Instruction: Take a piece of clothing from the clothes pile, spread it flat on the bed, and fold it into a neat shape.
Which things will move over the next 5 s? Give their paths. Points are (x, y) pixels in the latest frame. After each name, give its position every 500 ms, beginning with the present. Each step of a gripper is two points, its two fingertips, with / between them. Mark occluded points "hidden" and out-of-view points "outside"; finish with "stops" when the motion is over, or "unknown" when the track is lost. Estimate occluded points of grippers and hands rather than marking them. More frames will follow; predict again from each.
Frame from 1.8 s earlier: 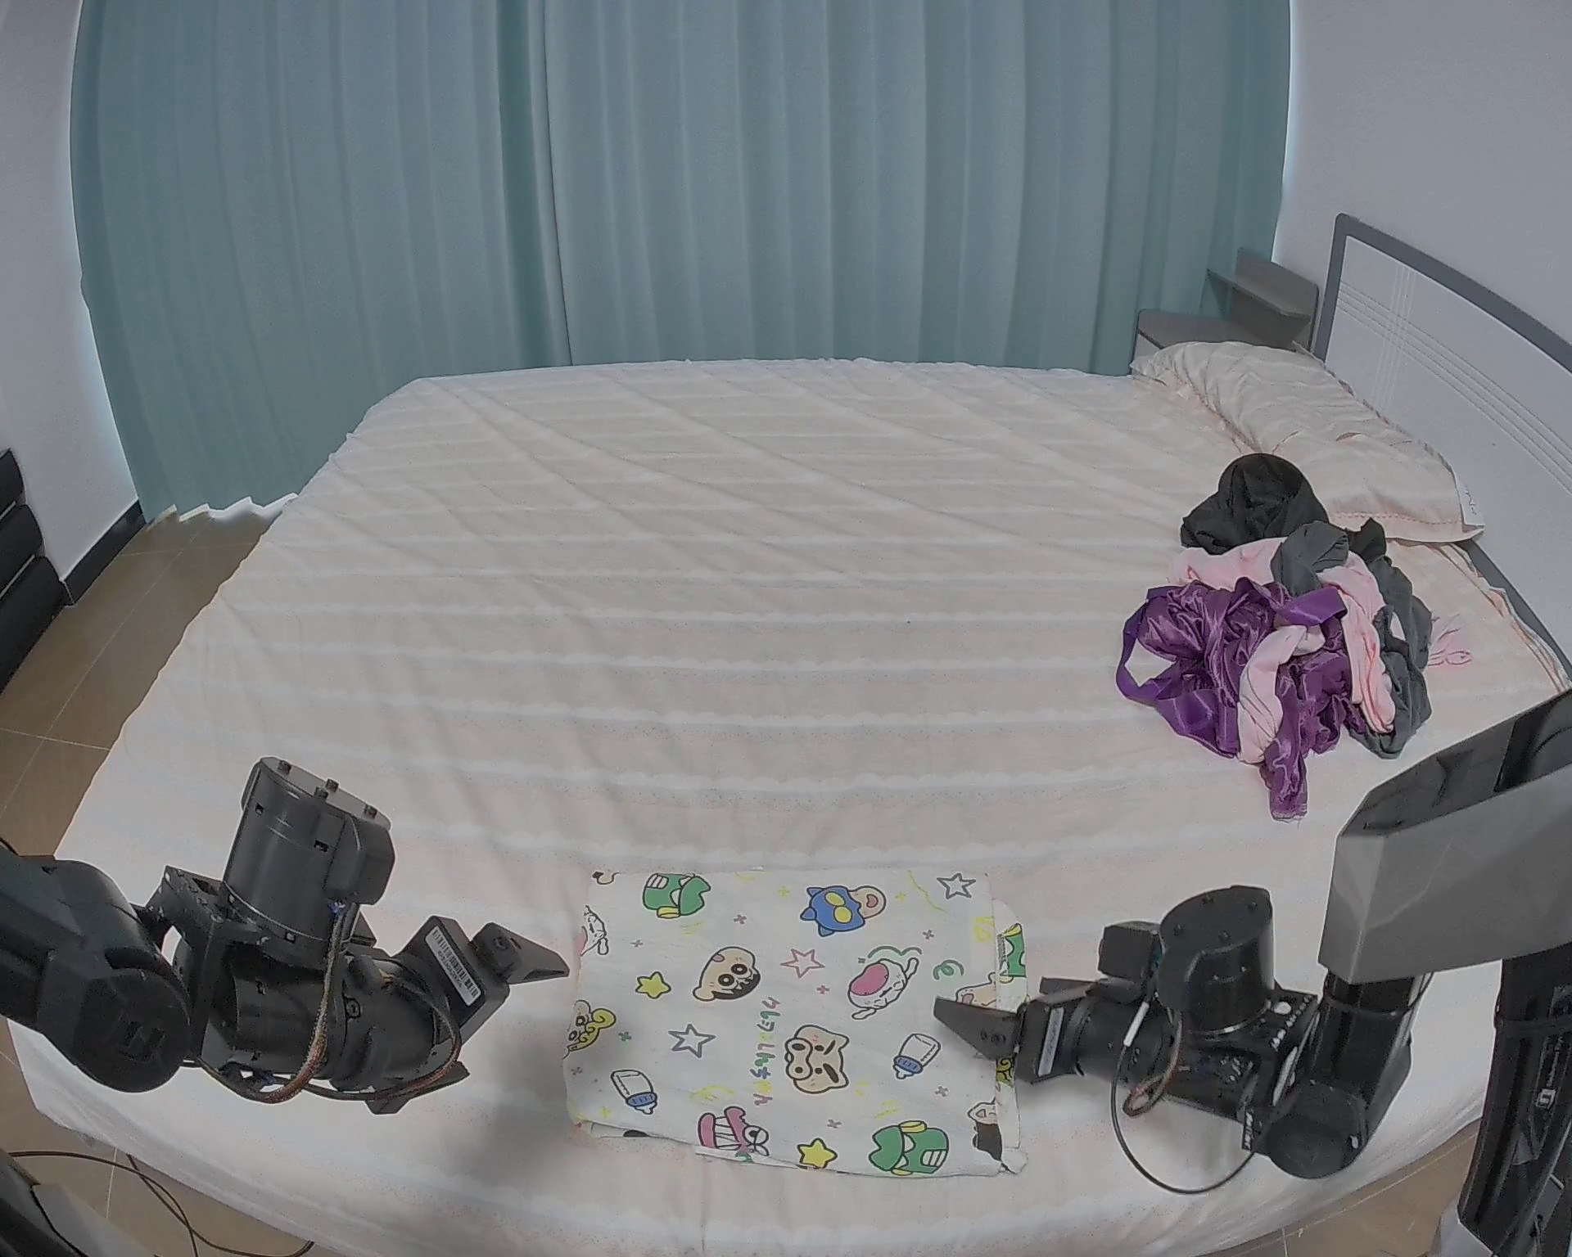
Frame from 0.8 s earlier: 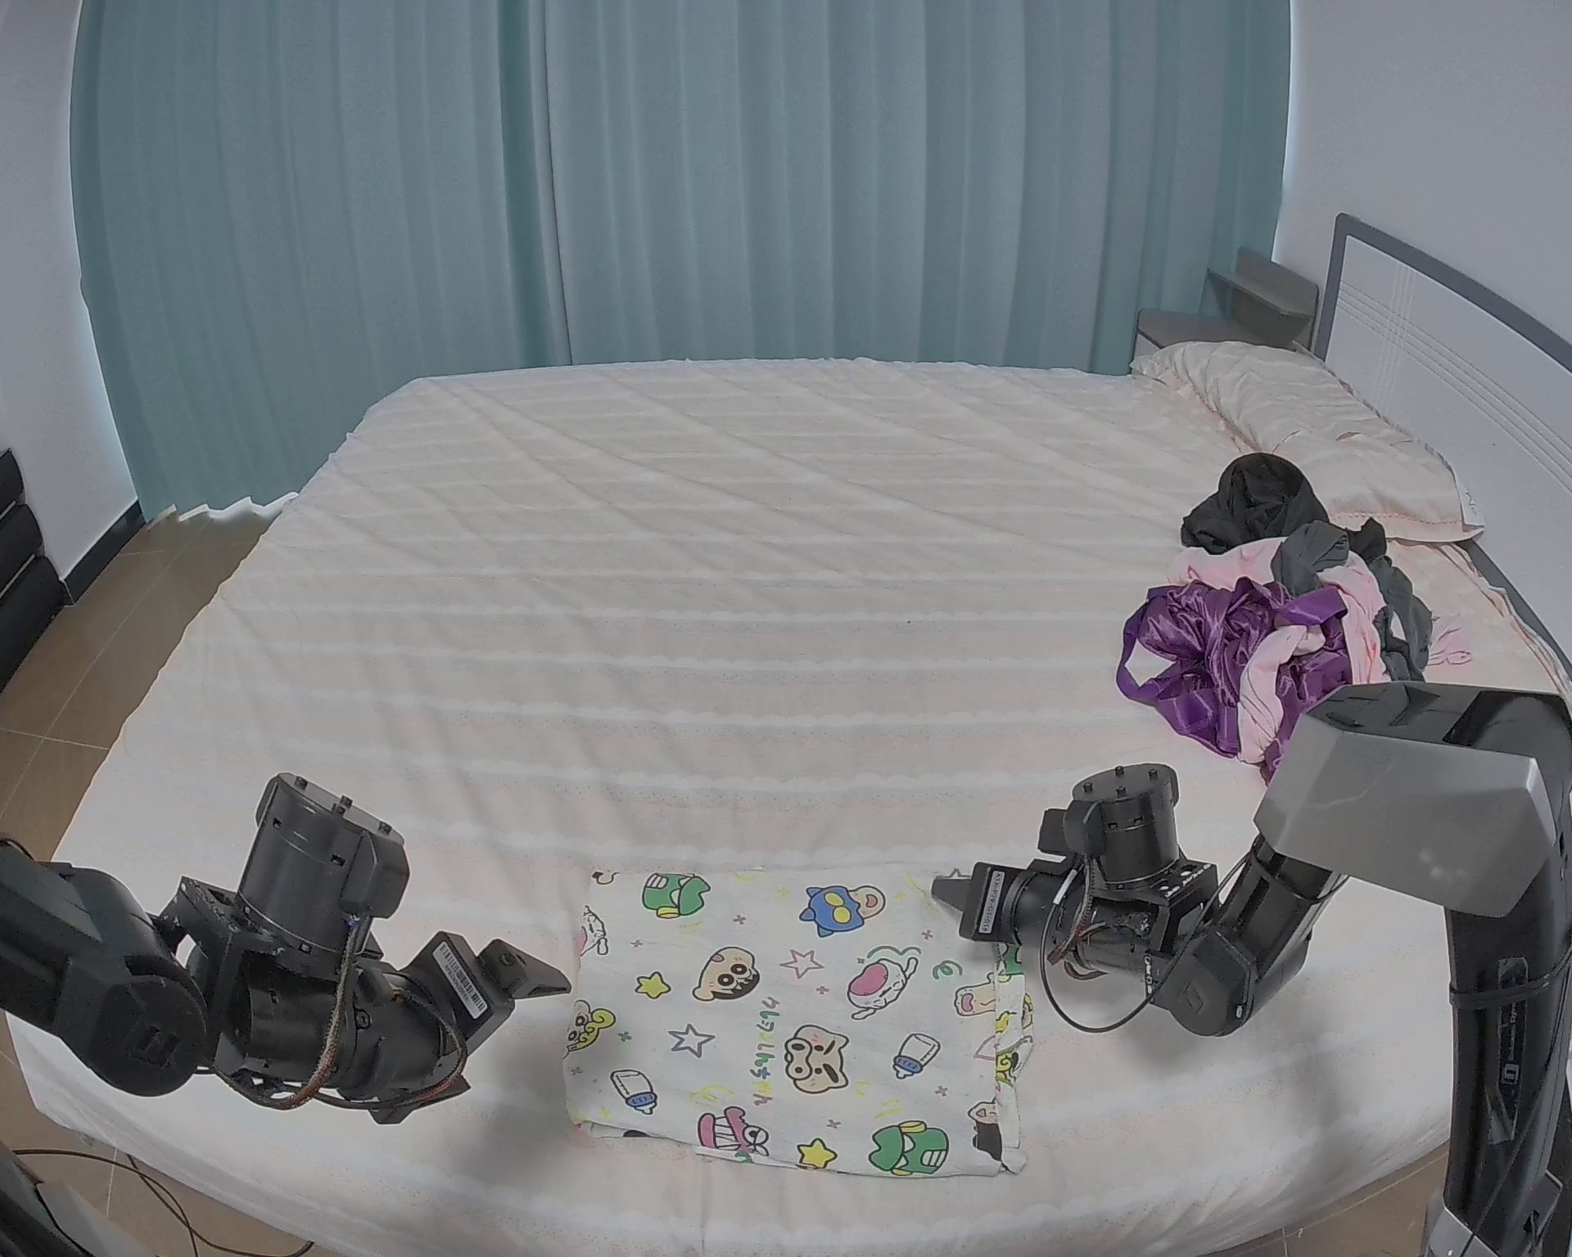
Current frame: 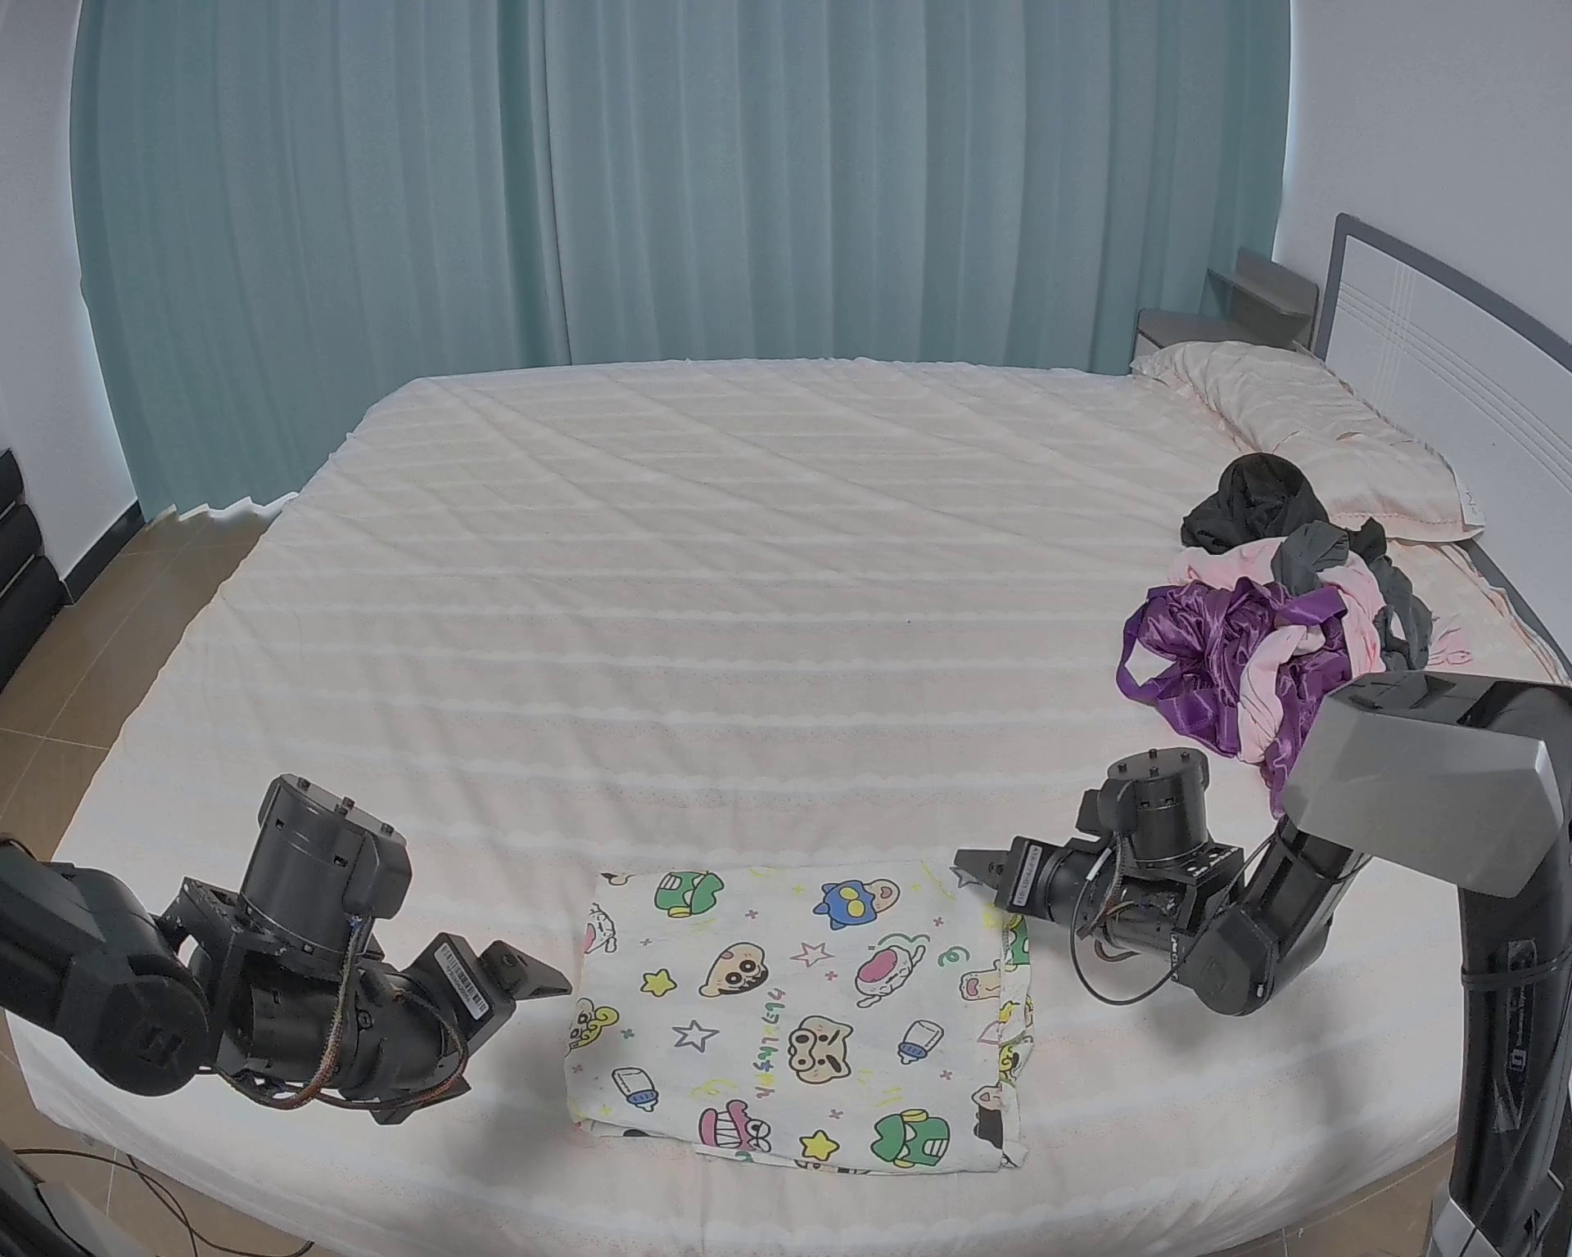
robot's left gripper: (467, 1081)/(564, 989) (468, 1082)/(565, 991) (468, 1086)/(565, 996) (467, 1090)/(564, 1001) (469, 1095)/(566, 1008) (506, 1051)/(611, 984) (571, 1023)/(675, 979) (591, 1032)/(695, 990) (642, 1010)/(648, 1007) (629, 1003)/(635, 999) (621, 1008)/(628, 1004)
robot's right gripper: (967, 855)/(1023, 870) (978, 949)/(1071, 970) (939, 1098)/(1044, 1101) (986, 1128)/(991, 1128) (1003, 1139)/(1031, 1137) (936, 1060)/(1041, 1060) (914, 1029)/(1017, 1038) (915, 1021)/(1013, 1033) (922, 1027)/(928, 1028) (923, 1033)/(929, 1035) (922, 1013)/(928, 1014)

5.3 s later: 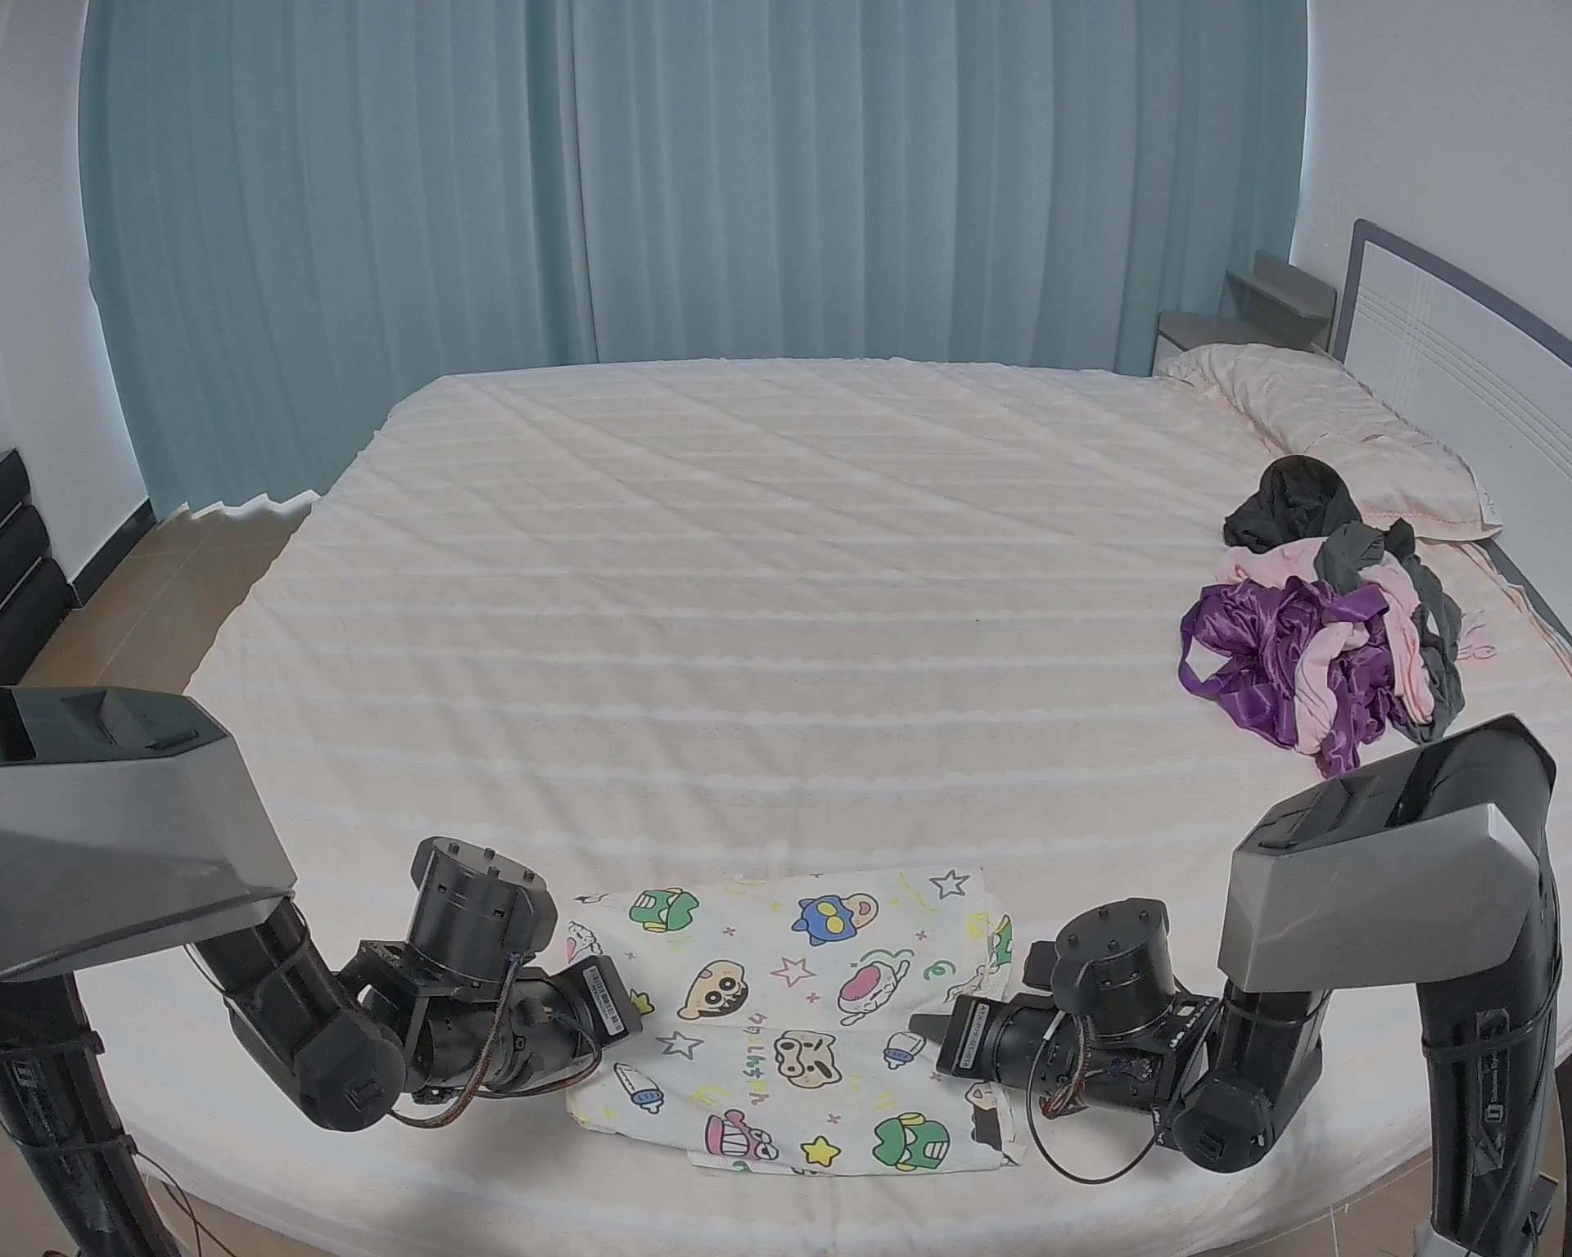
white cartoon-print garment: (791, 1024) (793, 1030) (796, 1036) (797, 1039) stops
robot's left gripper: (619, 1012)/(626, 1008) (619, 1014)/(626, 1011) (604, 1035)/(633, 1021) (543, 1031)/(640, 978) (527, 1008)/(620, 949) (524, 1001)/(617, 941) (554, 973)/(638, 893) (586, 1020)/(678, 949) (580, 1025)/(675, 957) (567, 981)/(657, 903) (567, 978)/(656, 899)
robot's right gripper: (923, 1015)/(929, 1016) (926, 1011)/(931, 1012) (927, 1015)/(952, 1020) (941, 1069)/(1036, 1070) (936, 1132)/(1008, 1119) (1008, 1167)/(1012, 1165) (956, 1169)/(1052, 1132) (969, 1114)/(1067, 1087) (986, 1017)/(1079, 1008) (931, 893)/(1022, 904) (957, 878)/(967, 880)

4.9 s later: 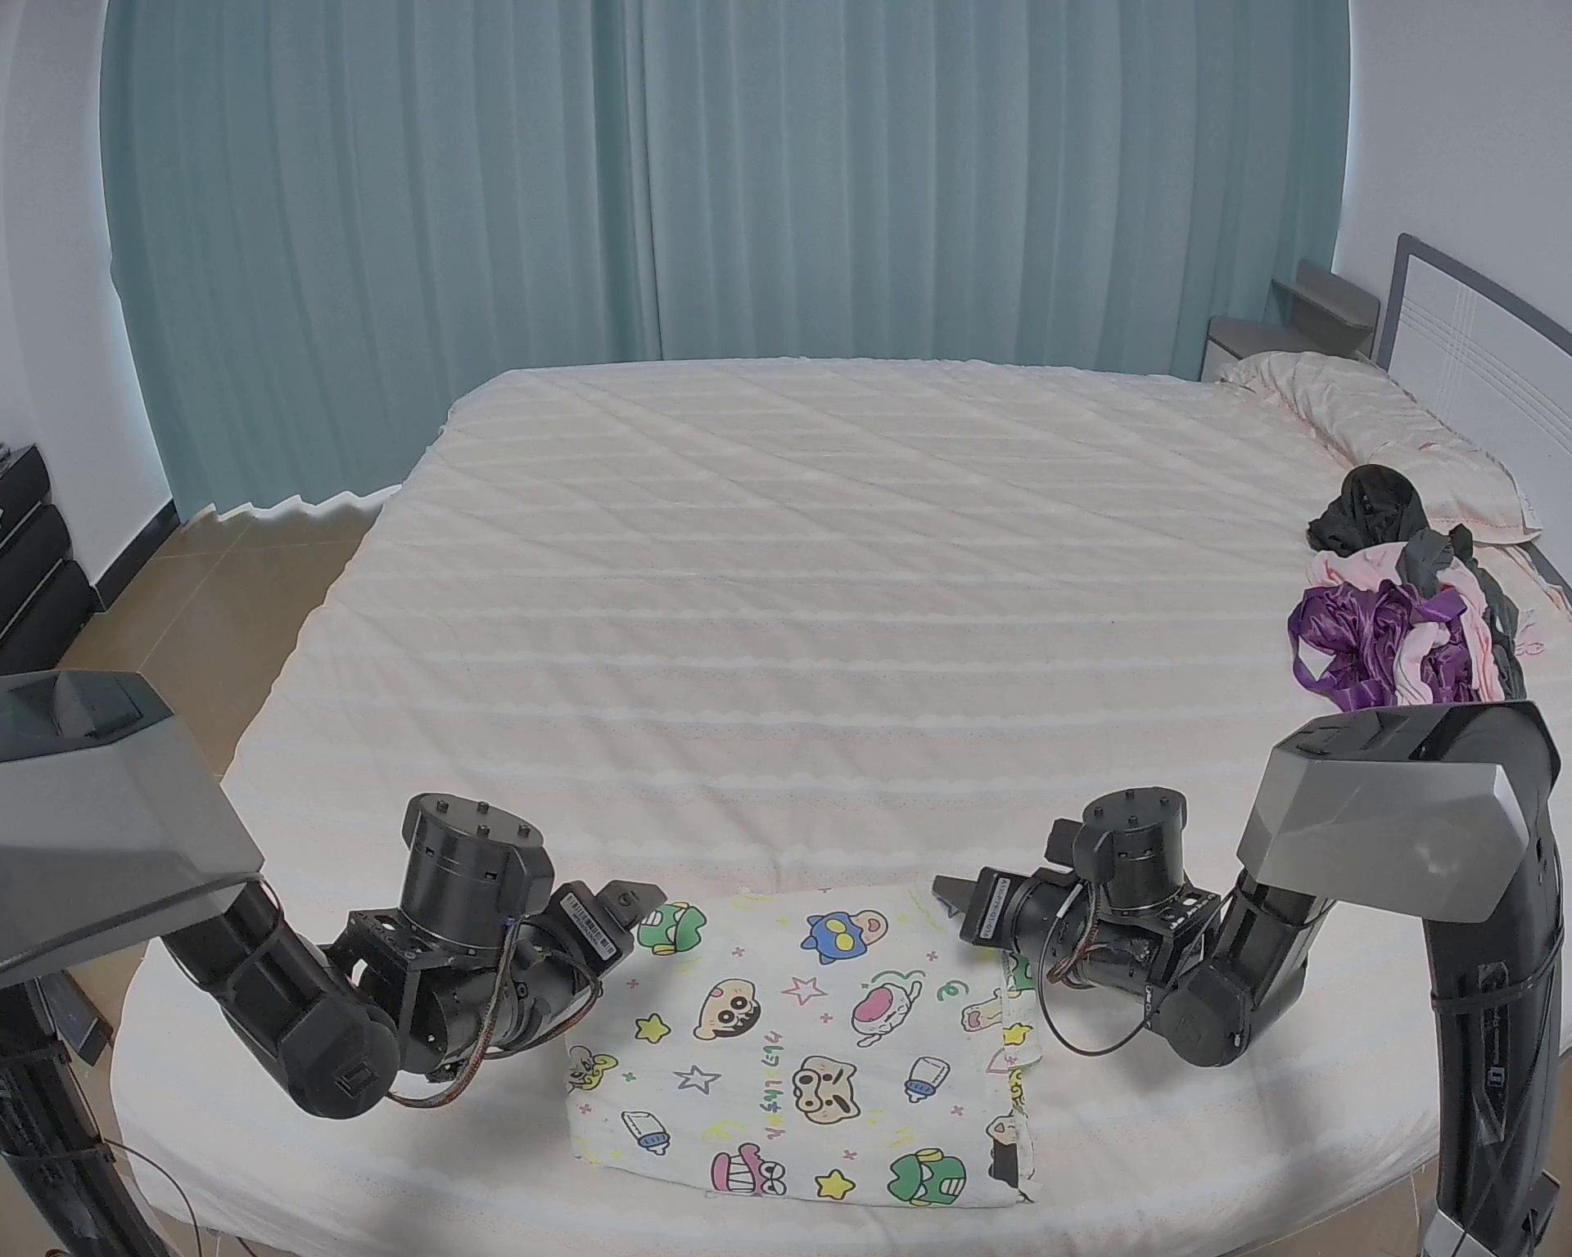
robot's left gripper: (566, 978)/(656, 899) (567, 978)/(657, 899) (526, 926)/(618, 851) (355, 825)/(450, 748) (156, 867)/(231, 787) (68, 1039)/(130, 1013) (15, 1067)/(92, 1059) outside/(80, 1055) (37, 1040)/(136, 1069) (66, 1043)/(177, 1100) (64, 1044)/(173, 1097)
robot's right gripper: (940, 879)/(973, 885) (975, 871)/(980, 873) (994, 819)/(1080, 853) (1126, 807)/(1213, 837) (1319, 786)/(1401, 815) (1444, 952)/(1512, 970) (1498, 998)/(1562, 1000) (1509, 1021)/outside (1526, 1011)/outside (1499, 1035)/outside (1465, 1071)/(1551, 1012)

